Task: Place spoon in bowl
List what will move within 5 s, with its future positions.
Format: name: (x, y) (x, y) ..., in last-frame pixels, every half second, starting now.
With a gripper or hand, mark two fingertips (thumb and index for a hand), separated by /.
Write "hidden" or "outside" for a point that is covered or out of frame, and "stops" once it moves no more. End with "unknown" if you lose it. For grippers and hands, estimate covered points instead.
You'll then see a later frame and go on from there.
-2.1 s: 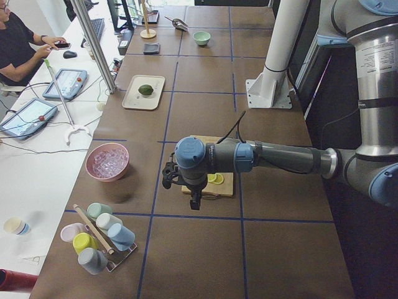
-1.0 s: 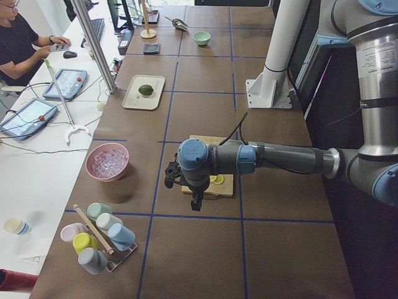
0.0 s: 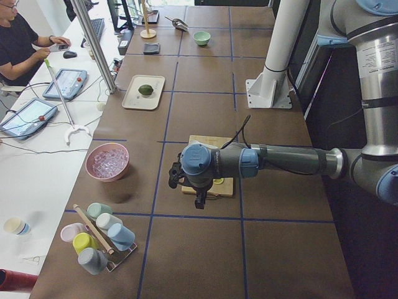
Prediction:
green bowl: (201, 38) (201, 38) (201, 38) (201, 39) (201, 40) (200, 51) (198, 65) (196, 79) (195, 85) stops
robot's left gripper: (203, 203)/(207, 181) (202, 201)/(207, 179) (202, 200)/(207, 179) (202, 200)/(207, 178) (202, 199)/(207, 178) (201, 197)/(206, 176) (198, 196)/(204, 175) (197, 195)/(204, 174) (198, 194)/(204, 173) (194, 183)/(199, 163) (192, 162)/(195, 145)
robot's right gripper: (203, 5)/(203, 1) (201, 13)/(201, 9) (201, 30)/(201, 25) (203, 37)/(203, 32) (203, 37)/(203, 36) (198, 42)/(198, 41) (200, 62)/(200, 62) (200, 79)/(201, 79) (200, 83)/(200, 82) (199, 82)/(201, 79) (194, 55)/(200, 52)

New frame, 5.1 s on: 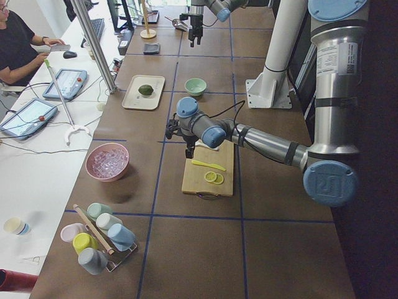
white spoon: (204, 145) (204, 145) (204, 145) (204, 145) (204, 145) (204, 146) (202, 133) (200, 112) (200, 102) (201, 92) (200, 87)
hand on the left: (47, 53)/(50, 54) (52, 48)/(57, 51) (55, 45)/(61, 48) (53, 46)/(58, 50) (50, 47)/(55, 51) (50, 47)/(55, 51) (50, 48)/(55, 52) stops
hand on the right: (55, 45)/(65, 44) (56, 44)/(65, 43) (57, 44)/(66, 42) (57, 44)/(66, 43) (57, 44)/(66, 43) (57, 44)/(67, 43) (58, 44)/(67, 43) (58, 44)/(67, 43) (59, 46)/(69, 44) (60, 48)/(71, 45) (62, 49)/(73, 45)
robot's left gripper: (192, 157)/(196, 141) (199, 145)/(204, 133) (201, 148)/(206, 137) (202, 149)/(206, 140) (203, 149)/(206, 143) (203, 148)/(205, 146) (203, 142)/(204, 140) (200, 114)/(201, 112) (202, 99)/(203, 97) (200, 92)/(201, 90) (201, 86)/(202, 84)
robot's right gripper: (193, 48)/(199, 45) (195, 32)/(199, 30) (197, 31)/(201, 28) (197, 31)/(201, 28) (197, 31)/(201, 28) (197, 31)/(201, 28) (197, 31)/(201, 28) (197, 29)/(201, 26) (199, 26)/(202, 22) stops

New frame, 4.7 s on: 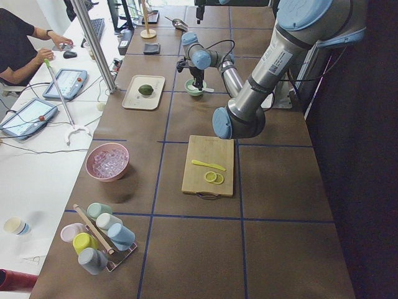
smartphone: (65, 46) (66, 46) (67, 45) (67, 45) (72, 41) stops
hand on the left: (50, 50)/(53, 54) (50, 50)/(54, 54) (50, 50)/(54, 54) (50, 50)/(54, 54) (49, 50)/(53, 54) (48, 55)/(52, 60) (47, 60)/(52, 68) (45, 60)/(50, 68) stops
hand on the right: (61, 49)/(72, 45) (62, 49)/(73, 45) (63, 49)/(74, 45) (64, 49)/(75, 44) (60, 46)/(69, 42) (53, 51)/(59, 50) (46, 59)/(48, 62) stops
robot's left gripper: (201, 91)/(202, 89) (201, 85)/(202, 83) (198, 85)/(199, 83) (193, 86)/(197, 77) (187, 99)/(193, 87) (175, 127)/(185, 114) (157, 183)/(169, 165) (177, 213)/(182, 189) (191, 209)/(194, 186) (188, 211)/(192, 188) (192, 212)/(195, 189)
robot's right gripper: (199, 25)/(202, 21) (199, 24)/(202, 21) (199, 24)/(202, 21) (199, 24)/(202, 21) (198, 19)/(200, 15) (198, 12)/(198, 7) (201, 7)/(200, 2) (201, 8)/(199, 3) (198, 8)/(197, 3) (198, 9)/(198, 4) (200, 11)/(200, 6)

